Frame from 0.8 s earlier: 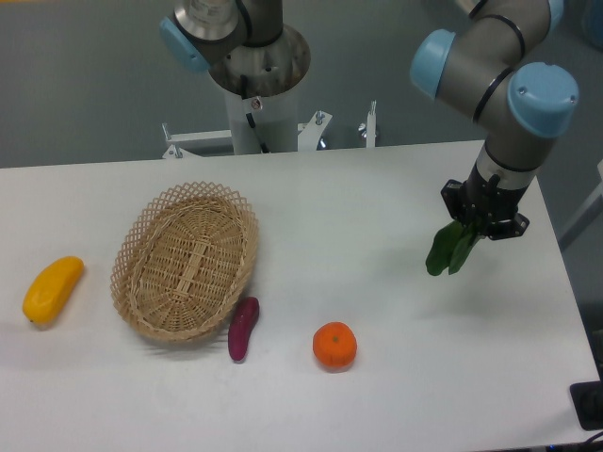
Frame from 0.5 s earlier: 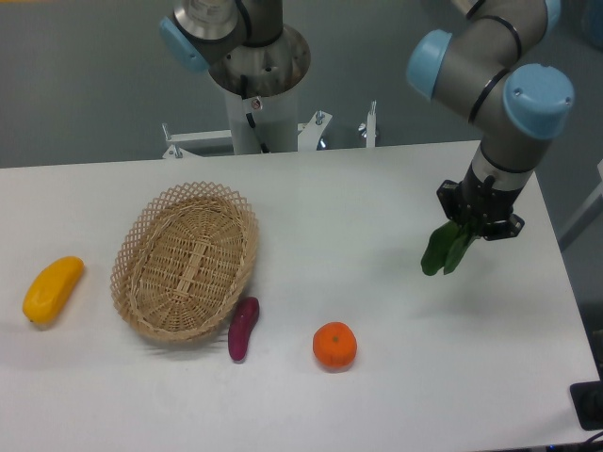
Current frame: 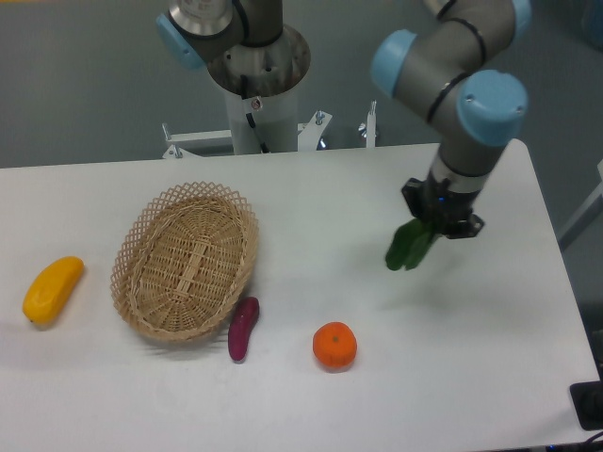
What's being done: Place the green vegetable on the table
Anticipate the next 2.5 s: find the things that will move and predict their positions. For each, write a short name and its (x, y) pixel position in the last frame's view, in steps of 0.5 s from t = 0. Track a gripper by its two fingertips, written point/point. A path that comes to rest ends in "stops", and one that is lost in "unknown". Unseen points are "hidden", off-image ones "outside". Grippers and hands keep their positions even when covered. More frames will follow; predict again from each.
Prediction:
green bok choy: (420, 235) (373, 218) (325, 202) (300, 200) stops
gripper: (437, 236)/(430, 231) (364, 214)/(359, 209) (330, 202)/(322, 193) (329, 210)/(303, 175) (364, 223)/(332, 187) (429, 246)/(390, 212)

